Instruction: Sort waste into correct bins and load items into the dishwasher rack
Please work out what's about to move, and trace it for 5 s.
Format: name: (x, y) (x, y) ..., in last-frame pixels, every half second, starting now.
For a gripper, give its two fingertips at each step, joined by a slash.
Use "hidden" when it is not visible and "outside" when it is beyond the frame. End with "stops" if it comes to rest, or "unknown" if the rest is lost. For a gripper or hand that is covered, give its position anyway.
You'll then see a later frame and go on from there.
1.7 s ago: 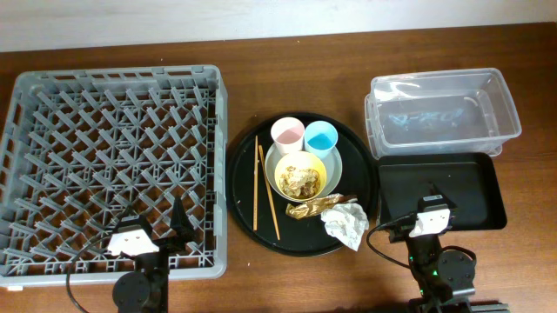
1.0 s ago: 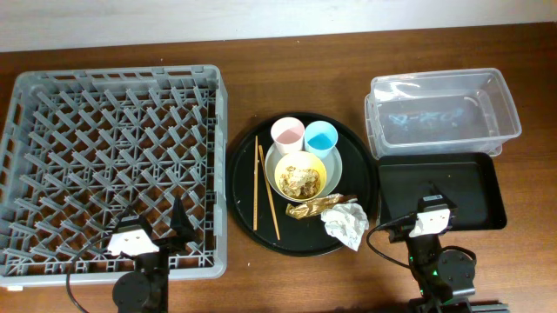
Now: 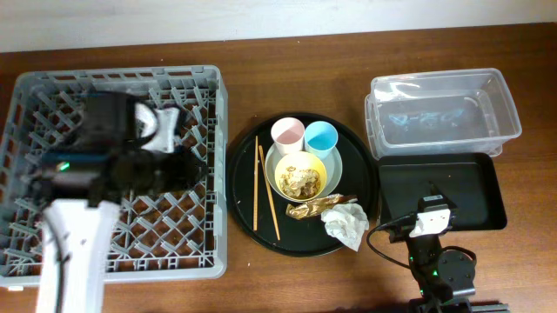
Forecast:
wooden chopstick: (256, 183) (256, 183) (256, 183) (256, 183) (244, 171) (198, 132) hidden (214, 156) stops
wooden chopstick: (270, 192) (270, 192) (270, 192) (270, 192) (270, 192) (270, 192) (270, 192) (270, 192) (270, 192) (252, 178) (222, 154)
robot's left gripper: (204, 171)/(210, 171) (250, 192)/(263, 195) (251, 194)/(263, 197) (250, 194)/(258, 195) (257, 179)/(257, 179) (198, 154)/(198, 154) (198, 163)/(217, 162) (262, 193)/(276, 194) (265, 214)/(278, 213) (268, 212)/(270, 212) (257, 178)/(257, 178)

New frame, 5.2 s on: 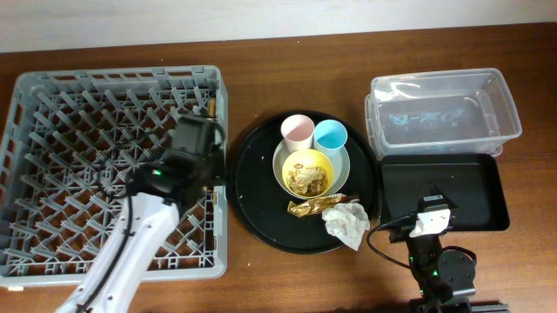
wooden chopstick: (209, 145) (206, 156) stops
crumpled white napkin: (346, 224) (346, 224) (346, 224) (346, 224) (346, 224) (347, 226) (369, 196) (405, 145) (413, 127) (418, 128) (423, 130)
robot's left gripper: (205, 163)/(205, 163) (197, 167)/(208, 166) (148, 150)/(200, 145) stops
robot's right gripper: (383, 190)/(429, 183) (383, 190)/(429, 183) (388, 184)/(436, 177) (396, 204)/(446, 196) (342, 206)/(371, 205) (330, 224)/(361, 221) (364, 142)/(364, 142) (405, 106)/(446, 122) (308, 208)/(333, 210) (298, 208)/(314, 215) (308, 217)/(314, 219)

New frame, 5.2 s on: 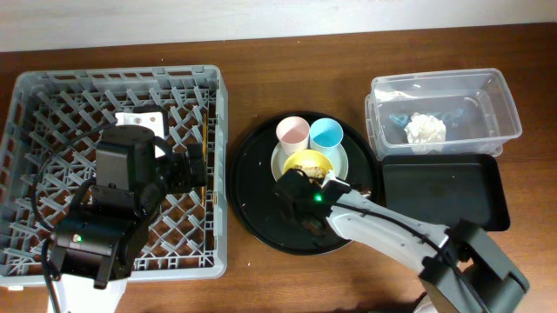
gold foil wrapper: (332, 202) (332, 199) (332, 197) (332, 195) (377, 147) (413, 109) stops
robot's left gripper: (145, 152)/(198, 148) (145, 152)/(198, 148) (145, 152)/(198, 148) (145, 152)/(198, 148) (145, 152)/(198, 147) (144, 152)/(198, 148) (145, 152)/(198, 148) (228, 168)/(271, 175) (325, 183)/(343, 189) (334, 177)/(344, 181) (305, 168)/(321, 175)
robot's right gripper: (316, 222)/(318, 223) (300, 215)/(323, 226) (317, 222)/(343, 232) (336, 228)/(337, 228) (426, 117)/(426, 117) (401, 92)/(432, 120) (419, 122)/(464, 146) stops

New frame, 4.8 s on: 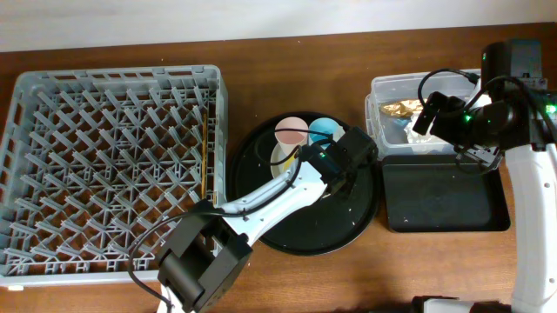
yellow bowl: (310, 174) (308, 174) (308, 174) (309, 174) (311, 175) (349, 174) (442, 159) (440, 165) (435, 172) (420, 182) (369, 199)
food scraps: hidden (307, 180) (307, 180) (308, 180) (311, 181) (349, 181) (442, 170) (442, 191) (441, 203) stops
robot's left gripper: (328, 176)/(339, 181) (166, 132)/(221, 127) (135, 142)/(189, 131) stops
robot's right gripper: (418, 123)/(463, 147) (418, 121)/(463, 145) (286, 180)/(317, 169) (274, 182)/(287, 175) (289, 187)/(289, 187) (319, 185)/(319, 185) (427, 150)/(427, 150) (438, 173)/(438, 173) (443, 165)/(443, 165) (441, 168)/(441, 169) (373, 172)/(374, 172)

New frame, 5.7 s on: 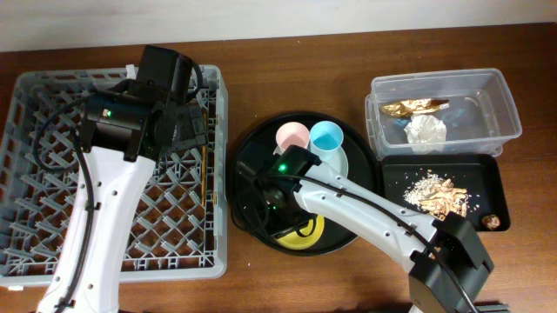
pink cup: (293, 140) (293, 140) hidden hidden (326, 134) (313, 109) (298, 119) (296, 115) (188, 95) (170, 94) (179, 111)
robot's left gripper: (135, 142)/(189, 131) (135, 143)/(189, 131) (135, 142)/(189, 131) (135, 143)/(189, 131) (244, 112)/(275, 120) (282, 117)/(290, 142) (290, 119)/(294, 145) (295, 125)/(300, 143) (177, 116)/(201, 112) (149, 115)/(173, 105) (150, 118)/(189, 107)
robot's right gripper: (278, 234)/(286, 230) (278, 152)/(298, 143) (273, 150)/(280, 146) (316, 132)/(316, 132) (334, 131)/(334, 131) (330, 115)/(330, 115) (315, 126)/(315, 125) (315, 122)/(315, 122) (334, 122)/(341, 102) (287, 177)/(310, 151) (288, 181)/(311, 156)

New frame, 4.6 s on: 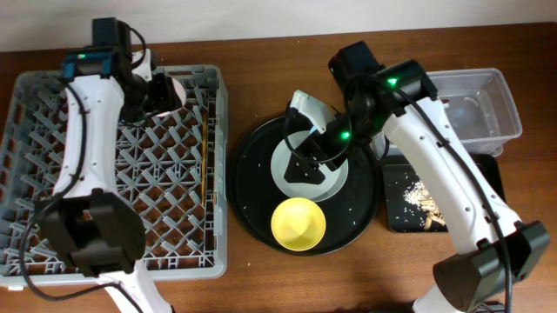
pink cup: (169, 94) (179, 111) (179, 111) (179, 111) (179, 111) (179, 111) (179, 111) hidden (179, 111) stops
blue cup: (326, 141) (326, 141) (326, 141) hidden hidden (332, 112) (339, 128) (325, 129) (324, 127) (227, 124) (170, 122)
robot's left gripper: (157, 112)/(181, 104) (149, 117)/(188, 106) (114, 90)/(164, 76) (115, 90)/(165, 77) (123, 80)/(171, 67) (283, 106)/(298, 126) (305, 113)/(321, 141) (325, 132)/(331, 151) (318, 127)/(325, 148) (264, 118)/(280, 126) (151, 148)/(179, 143)
robot's right gripper: (287, 180)/(310, 155) (288, 181)/(311, 156) (305, 135)/(316, 131) (318, 150)/(318, 150) (354, 117)/(354, 117) (349, 119)/(349, 119) (357, 142)/(357, 141) (345, 144)/(345, 143) (344, 142)/(344, 141) (370, 130)/(369, 101) (374, 144)/(410, 140)

